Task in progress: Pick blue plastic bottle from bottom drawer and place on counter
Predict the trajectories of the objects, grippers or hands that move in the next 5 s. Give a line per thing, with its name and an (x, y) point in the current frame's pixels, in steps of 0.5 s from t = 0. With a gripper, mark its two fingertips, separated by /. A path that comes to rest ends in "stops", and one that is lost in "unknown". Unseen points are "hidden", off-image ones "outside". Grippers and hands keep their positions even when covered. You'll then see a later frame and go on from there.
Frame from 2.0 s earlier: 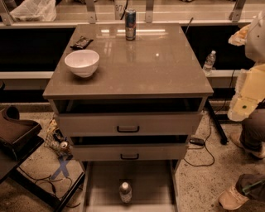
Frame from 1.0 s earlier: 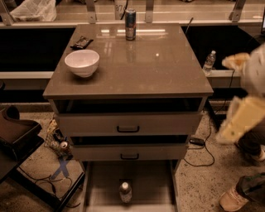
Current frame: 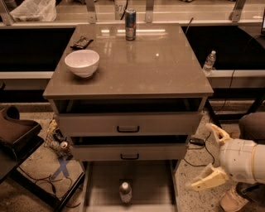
robot gripper: (207, 125)/(187, 187) (207, 124)/(187, 186) (197, 131)/(176, 189) (182, 143)/(163, 195) (169, 157)/(152, 205) (163, 163)/(147, 209) (157, 168)/(141, 210) (153, 170)/(141, 210) (151, 171)/(142, 210) (150, 173)/(143, 210) (147, 174)/(140, 210)

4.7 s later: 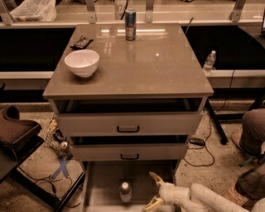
robot gripper: (150, 173)/(142, 210) (146, 175)/(138, 210) (142, 176)/(135, 210) (138, 174)/(130, 209) (131, 177)/(124, 206) (123, 182)/(118, 201) (121, 184)/(116, 199) (121, 184)/(116, 198) (121, 184)/(116, 198) (122, 182)/(117, 196) (123, 179)/(118, 194)

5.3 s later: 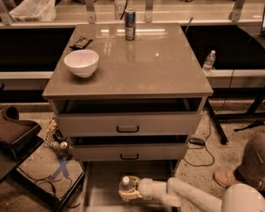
clear plastic bottle with white cap: (126, 189) (129, 184) (133, 179) (138, 175) (140, 171) (140, 169) (138, 163) (142, 143) (145, 122) (146, 97) (146, 66)
robot gripper: (123, 178)/(119, 193) (127, 172)/(122, 187) (132, 167)/(126, 183) (137, 162)/(131, 179) (139, 157)/(132, 176) (139, 154)/(132, 173) (137, 148)/(130, 167) (142, 127)/(133, 145) (147, 106)/(137, 123) (146, 82)/(134, 98) (146, 51)/(133, 66)

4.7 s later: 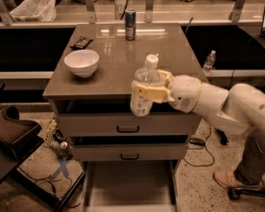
clear plastic bottle with white cap: (145, 87) (147, 55) (149, 40) (151, 34) (152, 25) (155, 27) (155, 33) (155, 40) (153, 43) stops
robot gripper: (145, 71)/(133, 87) (146, 40)/(133, 55) (147, 26)/(135, 39) (149, 19)/(138, 31) (152, 12)/(140, 19) (155, 15)/(144, 20) (156, 22)/(145, 26) (155, 29)/(144, 34) (153, 31)/(143, 38) stops

